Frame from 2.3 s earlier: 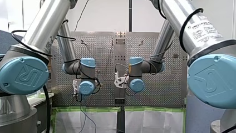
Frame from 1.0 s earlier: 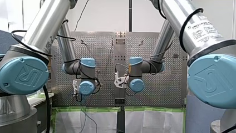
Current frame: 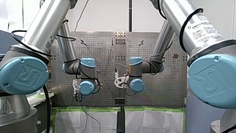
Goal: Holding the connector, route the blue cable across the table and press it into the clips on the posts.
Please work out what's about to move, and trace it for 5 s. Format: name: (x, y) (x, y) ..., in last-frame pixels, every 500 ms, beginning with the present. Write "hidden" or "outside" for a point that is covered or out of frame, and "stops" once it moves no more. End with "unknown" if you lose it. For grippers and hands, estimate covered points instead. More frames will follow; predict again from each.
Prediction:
robot's left gripper: (96, 80) (96, 80) (96, 80) (96, 80) (96, 80) (96, 80) (96, 80) (95, 81) (95, 81) (95, 81) (90, 78)
robot's right gripper: (126, 79) (126, 79) (126, 79) (126, 79) (126, 79) (126, 79) (126, 79) (126, 79) (127, 86) (130, 100) (124, 91)

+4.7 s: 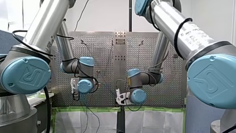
blue cable with connector: (87, 113) (87, 109) (87, 104) (85, 100) (84, 95) (83, 92) (81, 94) (80, 95) stops
robot's left gripper: (94, 80) (89, 74) (86, 64) (83, 56) (80, 48) (81, 47) (75, 45) (74, 41) (74, 43) (74, 42) (73, 40)
robot's right gripper: (128, 98) (121, 85) (116, 67) (112, 53) (109, 49) (105, 48) (102, 49) (100, 44) (98, 47) (97, 44) (97, 42)

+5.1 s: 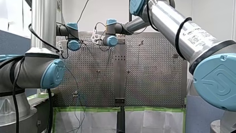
blue cable with connector: (79, 96) (80, 97) (80, 97) (80, 97) (81, 96) (81, 94) (82, 90) (84, 86) stops
robot's left gripper: (73, 41) (76, 45) (75, 46) (74, 47) (73, 49) (73, 51) (75, 49) (76, 40) (80, 40) (86, 40) (89, 40)
robot's right gripper: (97, 42) (99, 45) (100, 44) (101, 45) (103, 45) (103, 44) stops

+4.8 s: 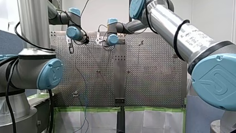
blue cable with connector: (86, 86) (85, 87) (85, 89) (84, 90) (83, 91) (81, 94) (80, 98) (80, 99) (79, 101) stops
robot's left gripper: (88, 39) (88, 40) (90, 44) (90, 44) (90, 46) (89, 49) (90, 54) (89, 58) (88, 67) (90, 69) (89, 74)
robot's right gripper: (105, 44) (105, 45) (105, 45) (105, 45) (105, 45) (105, 50) (106, 56) (106, 61) (108, 63) (106, 70) (106, 70)

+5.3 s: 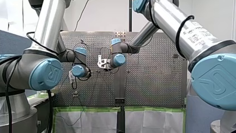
blue cable with connector: (80, 101) (80, 100) (80, 100) (80, 99) (79, 98) (79, 97) (78, 96) (78, 96) stops
robot's left gripper: (90, 73) (90, 71) (90, 71) (90, 72) (90, 71) (90, 70) (89, 72) (89, 74) (92, 69) (90, 68) (97, 70)
robot's right gripper: (105, 69) (110, 71) (112, 70) (113, 70) (117, 71) (117, 68) (117, 69) (116, 69) stops

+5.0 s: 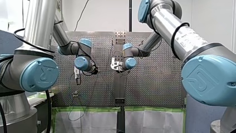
blue cable with connector: (77, 94) (77, 93) (77, 92) (77, 92) (77, 92) (77, 91) (77, 91) (77, 90) (77, 90) (78, 87) (78, 85)
robot's left gripper: (97, 70) (101, 69) (103, 70) (105, 67) (106, 70) (107, 72) (107, 74) (107, 74) (107, 70) (107, 62) (106, 51)
robot's right gripper: (117, 70) (118, 71) (119, 71) (119, 71) (120, 71) (119, 71) (120, 71) (120, 71) (120, 65) (121, 56) (122, 48)

